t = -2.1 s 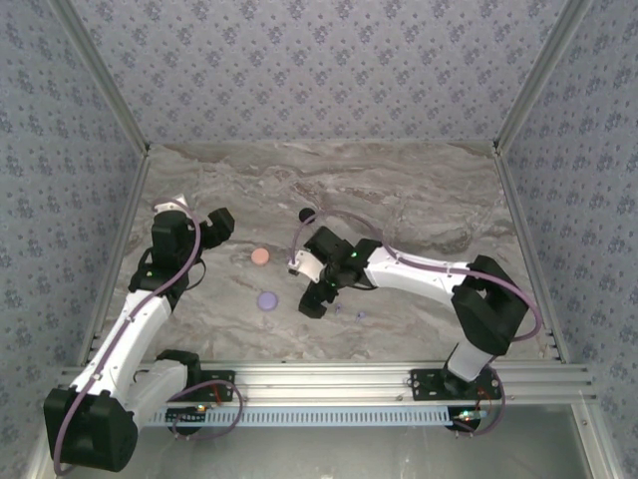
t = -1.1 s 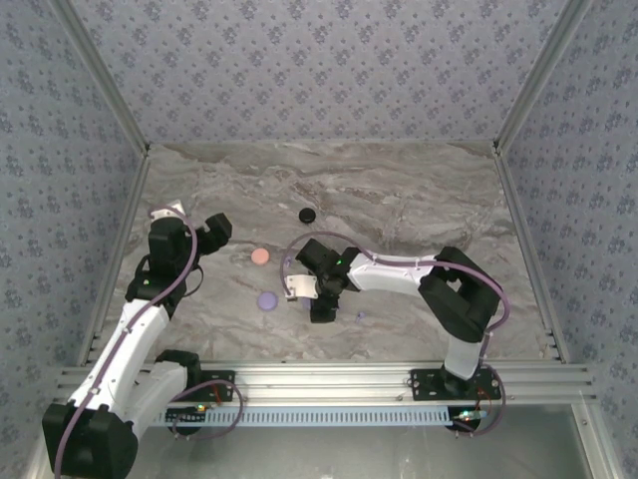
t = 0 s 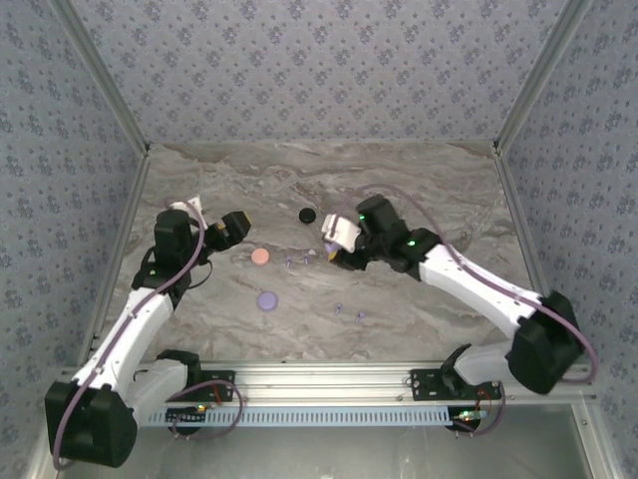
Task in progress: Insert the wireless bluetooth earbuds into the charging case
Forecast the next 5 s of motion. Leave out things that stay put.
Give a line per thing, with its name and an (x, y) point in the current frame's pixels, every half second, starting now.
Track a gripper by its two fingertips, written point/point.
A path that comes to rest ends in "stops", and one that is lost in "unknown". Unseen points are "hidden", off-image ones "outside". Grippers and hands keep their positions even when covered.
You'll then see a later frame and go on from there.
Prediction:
purple charging case (first): (333, 247) (349, 217) (353, 218) (354, 219) (355, 217) (343, 214) (344, 218) (345, 218) (338, 225) (317, 223) (310, 224)
robot's left gripper: (224, 227)/(246, 217) (303, 207)/(317, 209) (341, 221)/(350, 223) (350, 222)/(354, 222) (353, 220)/(355, 221) (340, 218)/(342, 221) (342, 221)/(344, 225) (343, 223)/(345, 227) (335, 229)/(337, 234) (309, 228)/(312, 232) (307, 230)/(310, 235)
robot's right gripper: (331, 255)/(337, 239) (346, 225)/(354, 208) (347, 227)/(355, 210) (348, 228)/(356, 210) (351, 236)/(368, 203) (364, 230)/(385, 200) (353, 218)/(371, 193) (351, 206)/(369, 184) (370, 203)/(392, 186) (359, 282)/(379, 279) (354, 309)/(372, 308)

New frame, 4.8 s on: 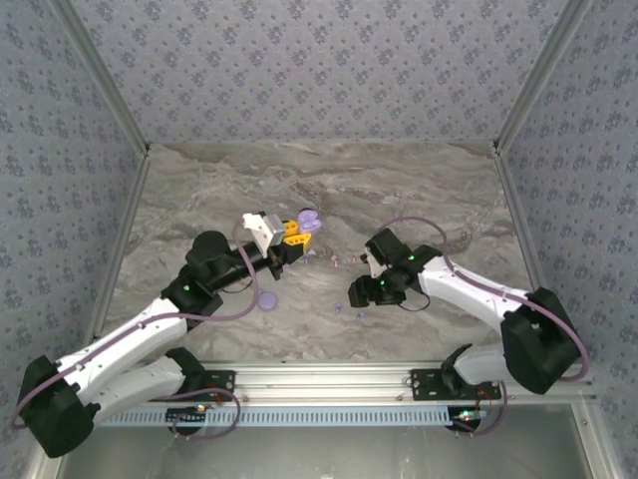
purple charging case (first): (309, 223) (311, 226) (310, 226) (311, 226) (314, 226) (327, 227) (332, 226) stops
robot's left gripper: (306, 229)/(309, 234) (308, 231)/(312, 236) (308, 232)/(312, 237) (308, 232)/(311, 236) (310, 232)/(313, 237) (325, 234)/(327, 238) (330, 232)/(332, 236) stops
robot's right gripper: (354, 302)/(374, 300) (355, 314)/(370, 313) (355, 317)/(367, 315) (357, 314)/(365, 313) (366, 274)/(373, 273) (367, 224)/(373, 222) (343, 219)/(349, 217) (340, 219)/(346, 216) (338, 221)/(344, 219) (339, 223)/(344, 221) (336, 225)/(350, 220)

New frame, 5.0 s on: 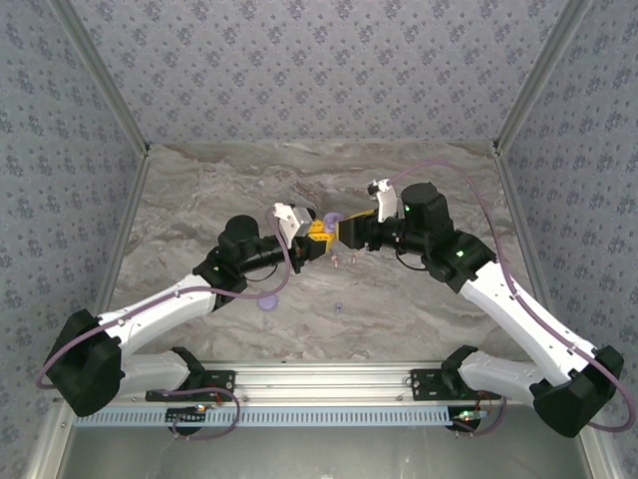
purple charging case (first): (333, 225) (308, 212) (287, 213) (285, 214) (284, 214) (284, 214) (287, 214) (312, 227) (330, 231) stops
purple earbud (first): hidden (312, 212) (291, 213) (289, 214) (288, 214) (288, 214) (290, 214) (316, 228) (334, 232) hidden hidden
robot's left gripper: (331, 230)/(333, 235) (305, 218)/(309, 222) (285, 220)/(289, 223) (283, 220)/(288, 223) (282, 220)/(287, 223) (282, 220)/(287, 223) (283, 221)/(288, 224) (310, 233)/(313, 236) (326, 237)/(329, 241) stops
robot's right gripper: (336, 225)/(351, 220) (353, 245)/(369, 243) (341, 295)/(356, 293) (329, 299)/(342, 296) (332, 305)/(343, 301) (336, 307)/(343, 304) (340, 297)/(346, 295) (357, 238)/(363, 235) (345, 223)/(350, 218) (334, 225)/(339, 220) (332, 227)/(337, 222)

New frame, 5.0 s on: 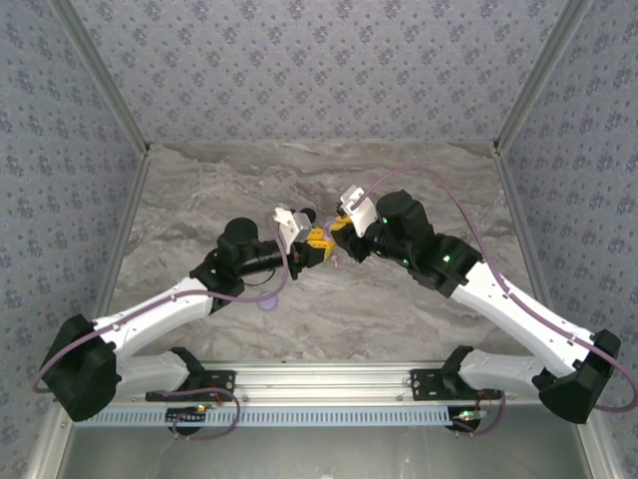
purple charging case (first): (332, 233) (332, 233) (332, 232) (334, 228) (334, 226) (336, 231) (318, 204) (282, 207) (287, 218) stops
robot's left gripper: (330, 239)/(333, 243) (330, 239)/(332, 243) (331, 239)/(333, 244) (331, 233)/(334, 238) (332, 233)/(334, 237) (333, 233)/(336, 238) (315, 208)/(318, 210) (281, 212)/(284, 211) (288, 223)/(291, 221) (286, 221)/(290, 219) (269, 217)/(282, 213)
robot's right gripper: (332, 227)/(337, 222) (331, 231)/(336, 226) (327, 234)/(336, 223) (347, 215)/(370, 195) (324, 239)/(338, 222) (329, 240)/(342, 219) (358, 224)/(390, 208) (374, 227)/(408, 217) (376, 228)/(411, 218) (386, 229)/(420, 223) (373, 236)/(403, 227)

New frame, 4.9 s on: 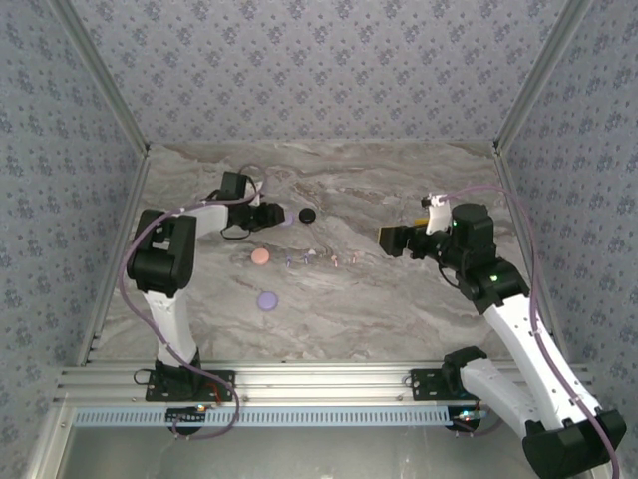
purple charging case (second): (267, 300) hidden hidden hidden hidden hidden (327, 242) (336, 239) hidden hidden hidden
robot's left gripper: (273, 221)/(283, 218) (250, 205)/(268, 201) (213, 219)/(238, 212) (188, 233)/(216, 220) (187, 235)/(215, 220) (198, 236)/(225, 223) (264, 217)/(278, 215) (319, 229)/(327, 232) (331, 235)/(336, 237) (336, 236)/(338, 237) (335, 226)/(336, 228)
robot's right gripper: (381, 229)/(413, 224) (327, 279)/(350, 253) (269, 295)/(290, 269) (263, 311)/(282, 288) (265, 308)/(279, 290) (280, 297)/(290, 283) (323, 251)/(333, 234) (330, 245)/(340, 226) (333, 242)/(343, 223) (334, 244)/(347, 220) (357, 244)/(383, 212)

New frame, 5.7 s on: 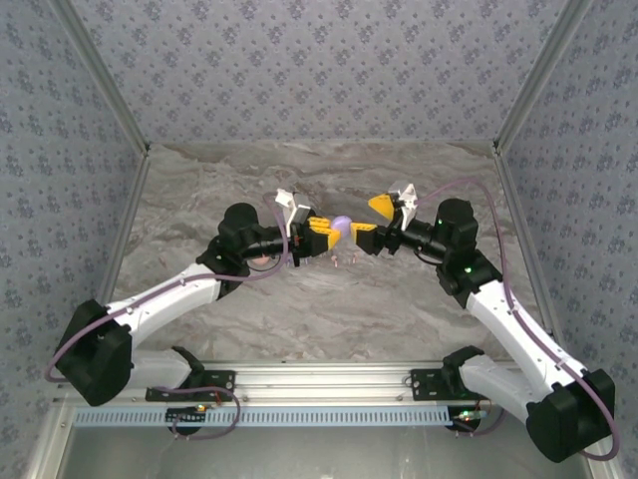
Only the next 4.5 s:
purple charging case (second): (341, 227) (341, 224) (340, 223) (330, 224) (303, 223) (287, 225) (282, 227) (285, 227) (288, 226) (290, 226)
robot's left gripper: (337, 229)/(339, 233) (337, 228)/(338, 231) (339, 230)/(340, 233) (327, 229)/(330, 232) (300, 229)/(302, 232) (283, 232)/(286, 236) (279, 235)/(282, 239) (280, 234)/(283, 238) (282, 234)/(285, 239) (301, 233)/(303, 236)
robot's right gripper: (351, 225)/(369, 204) (347, 224)/(365, 204) (348, 213)/(366, 194) (362, 214)/(382, 194) (341, 232)/(356, 229) (303, 250)/(313, 247) (301, 256)/(311, 252) (302, 257)/(311, 254) (307, 256)/(312, 254) (346, 207)/(353, 206)

